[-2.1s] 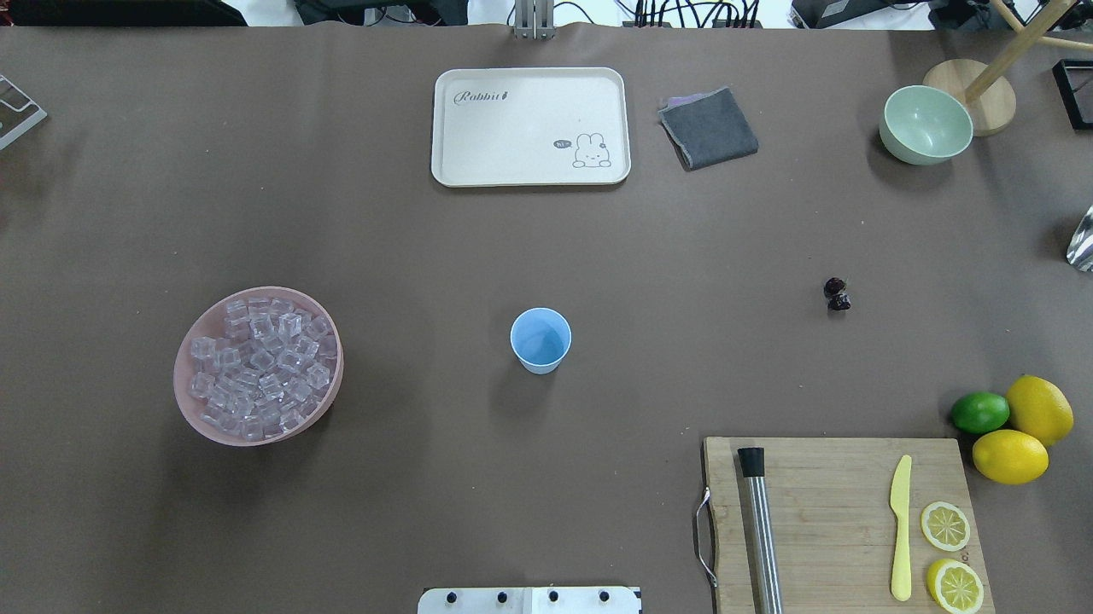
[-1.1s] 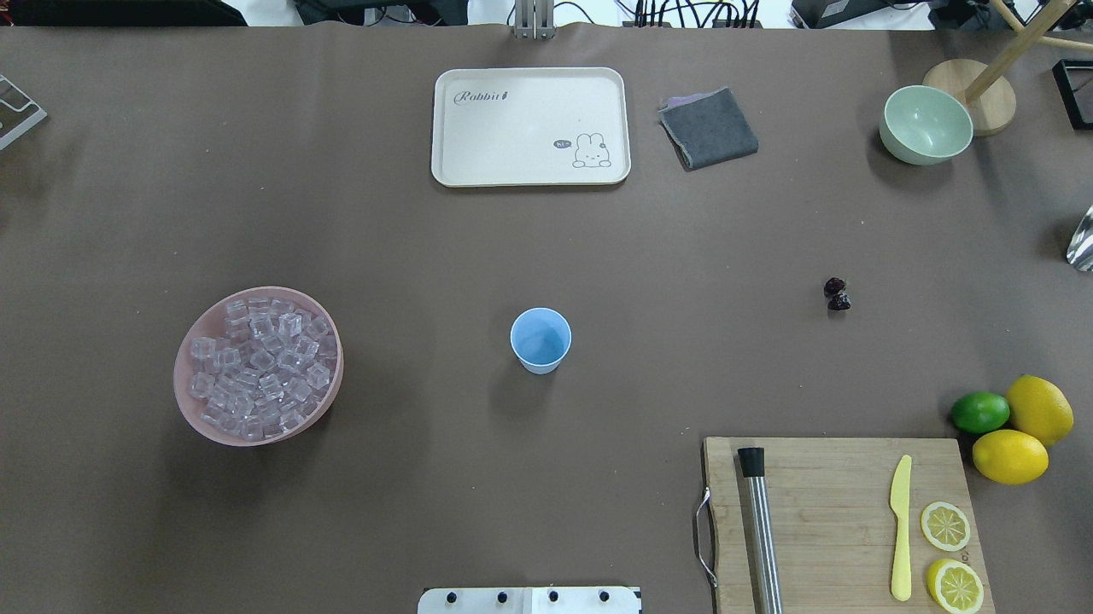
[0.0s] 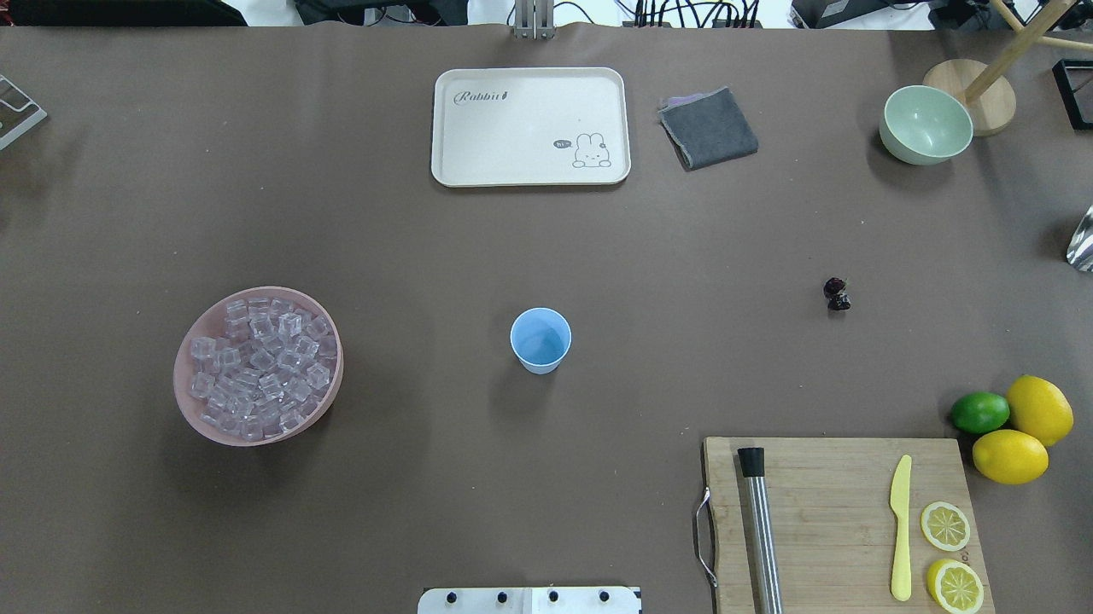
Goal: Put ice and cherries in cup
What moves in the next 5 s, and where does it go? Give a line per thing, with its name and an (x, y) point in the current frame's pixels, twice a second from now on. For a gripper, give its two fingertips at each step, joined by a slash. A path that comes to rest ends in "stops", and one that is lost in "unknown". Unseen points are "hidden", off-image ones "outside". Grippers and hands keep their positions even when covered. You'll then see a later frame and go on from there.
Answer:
robot's left gripper: outside outside (99, 230)/(154, 247) (216, 305)/(271, 337) (198, 329)/(248, 370) (184, 349)/(230, 395) (192, 361)/(236, 409) (191, 358)/(234, 407) (192, 362)/(234, 411) (198, 366)/(240, 415) (201, 368)/(240, 414)

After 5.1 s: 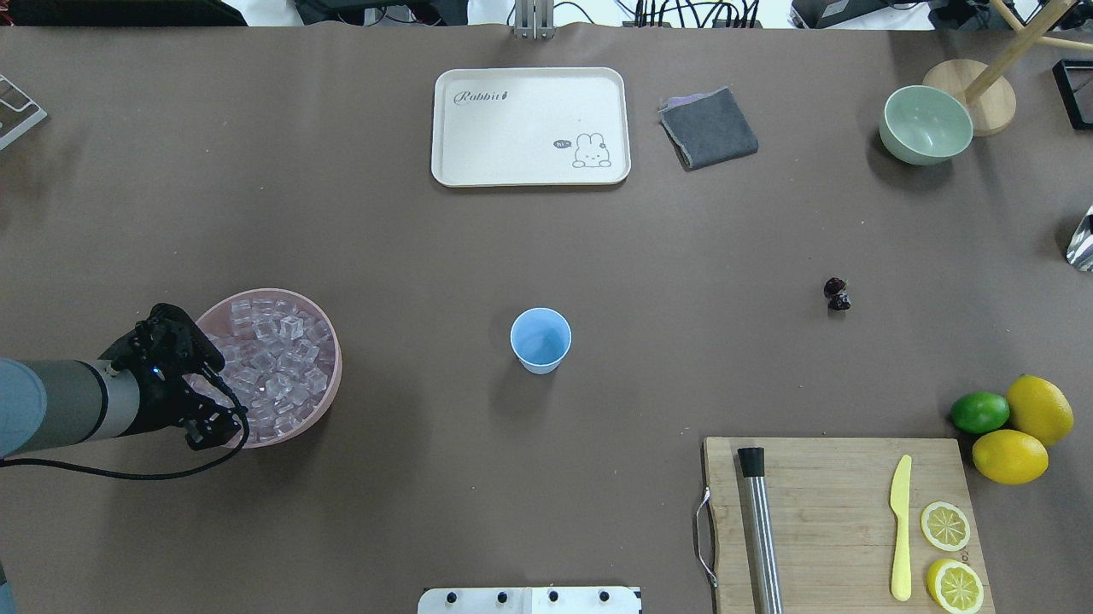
clear ice cube: (225, 401) (228, 401) (230, 400) (244, 390) (259, 380) (348, 352) (462, 331) (511, 336) (543, 342) (543, 345) hidden
robot's left gripper: (202, 369)/(240, 414) (213, 376)/(238, 405) (216, 377)/(238, 403) (218, 373)/(240, 399) (234, 356)/(258, 381) (340, 331)/(369, 345) (452, 332)/(484, 337) (518, 335)/(551, 337) (529, 337)/(563, 339) (522, 339)/(563, 341) (507, 339)/(569, 342)

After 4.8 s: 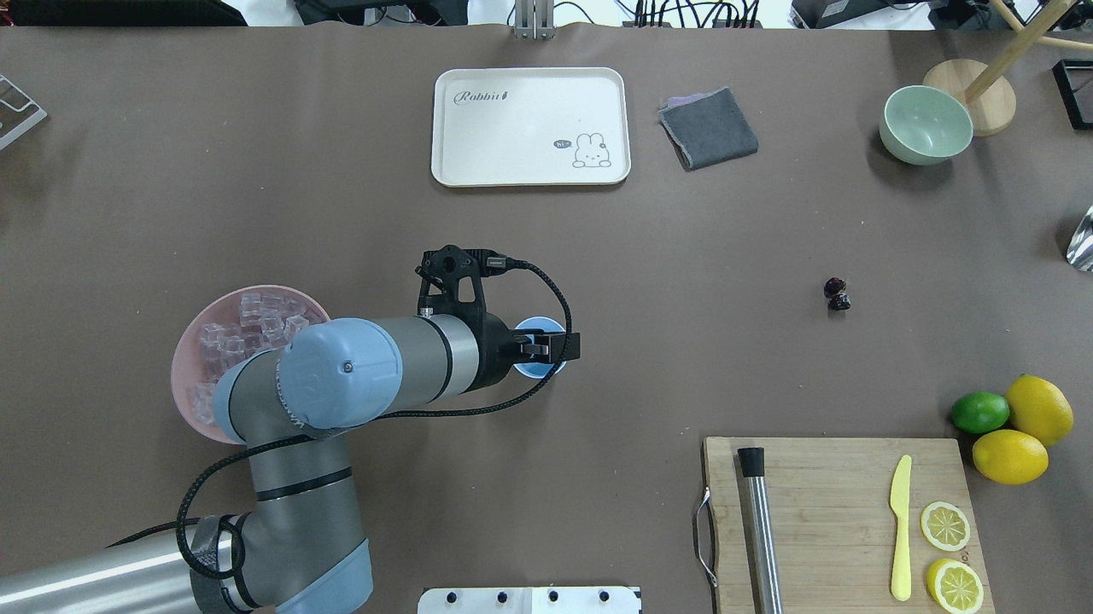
robot's left gripper: (509, 339)/(571, 342) (472, 345)/(534, 353) (337, 327)/(396, 352) (221, 313)/(267, 359) (206, 324)/(247, 372) (204, 336)/(239, 387) (204, 358)/(235, 412) (206, 371)/(235, 425) (201, 368)/(228, 423) (201, 371)/(225, 421) (206, 378)/(223, 413)

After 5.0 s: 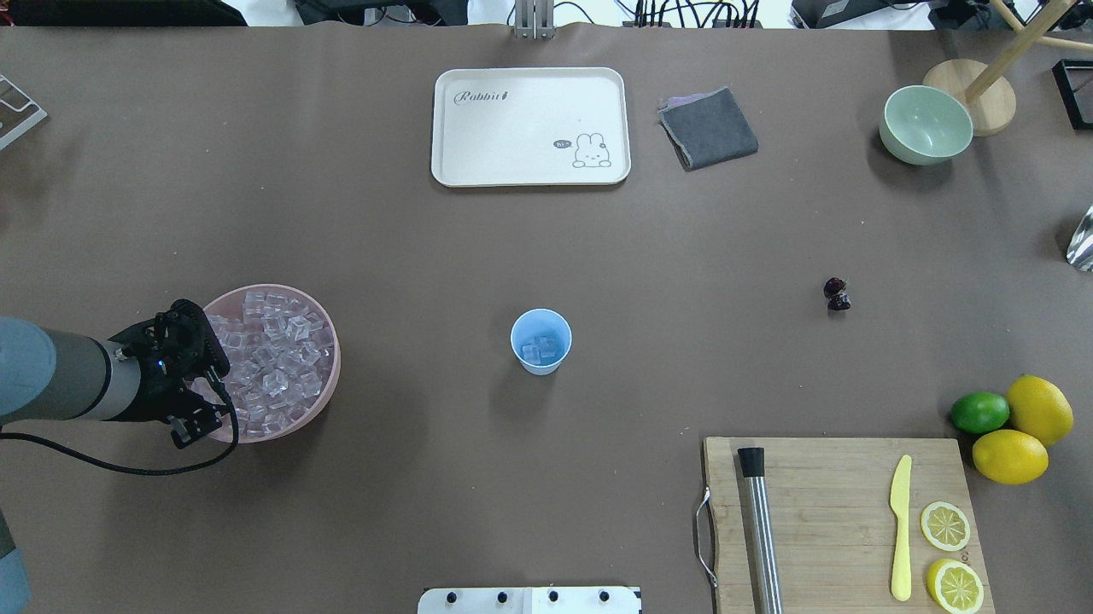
clear ice cube: (220, 409) (219, 404) (227, 391) (296, 369) (406, 348) (503, 346) (548, 349) hidden hidden hidden (533, 339)
robot's left gripper: (206, 378)/(223, 414) (204, 375)/(220, 407) (209, 362)/(228, 392) (263, 353)/(288, 372) (374, 334)/(401, 344) (471, 340)/(502, 347) (522, 342)/(554, 346) (529, 332)/(562, 335) (522, 327)/(563, 331) (512, 330)/(570, 336) (468, 330)/(530, 336)

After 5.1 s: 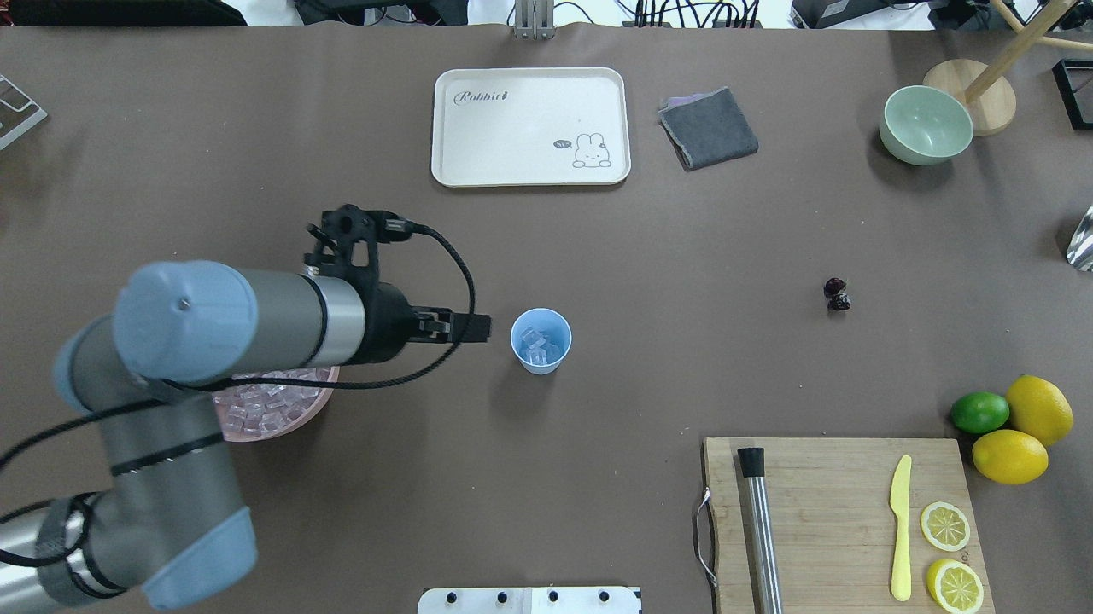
pair of dark cherries: (837, 295) (837, 295) (837, 295) (837, 295) (837, 295) (837, 295) (837, 295) (827, 291) (730, 289) (611, 289) (530, 292)
robot's left gripper: (424, 321)/(488, 328) (166, 269)/(239, 294) outside outside outside outside outside stops
robot's right gripper: outside (1041, 231)/outside (909, 221)/(974, 224) (824, 245)/(892, 241) (816, 273)/(880, 263) (825, 286)/(880, 277) (835, 285)/(859, 281) (836, 280)/(845, 278) (762, 237)/(764, 237) (615, 240)/(617, 240) (524, 276)/(526, 276)

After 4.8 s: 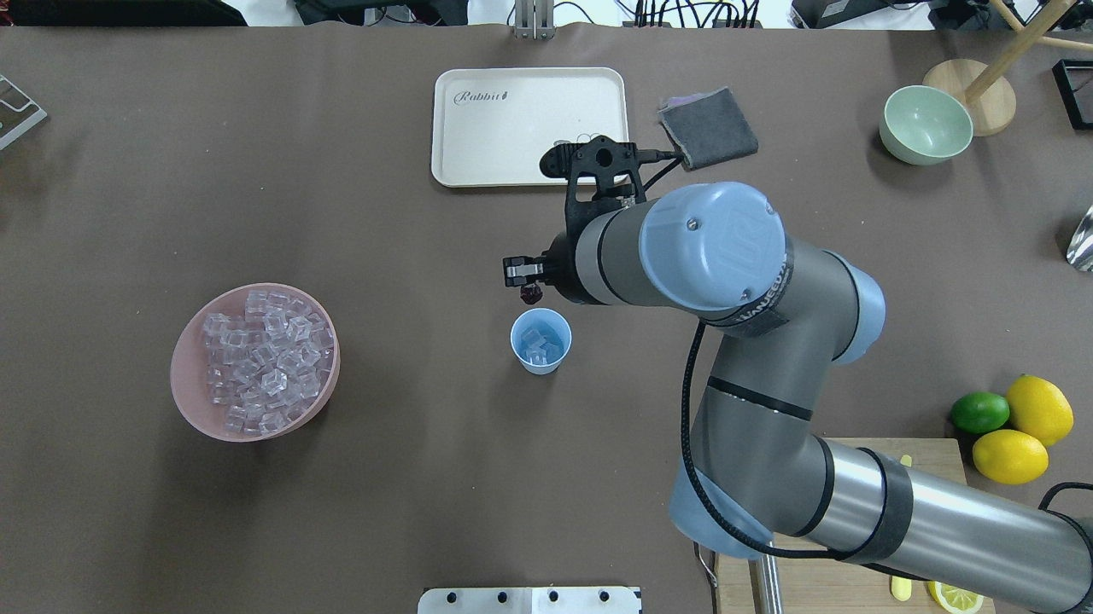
pair of dark cherries: (529, 288) (533, 301) (536, 313) (538, 325) (536, 339) stops
robot's right gripper: (537, 266)/(539, 266) (524, 286)/(525, 286) (542, 292)/(543, 291) (542, 296)/(547, 295) (518, 298)/(566, 291) (576, 258)/(645, 251) (760, 225)/(828, 207) (937, 227)/(1009, 197) outside outside outside

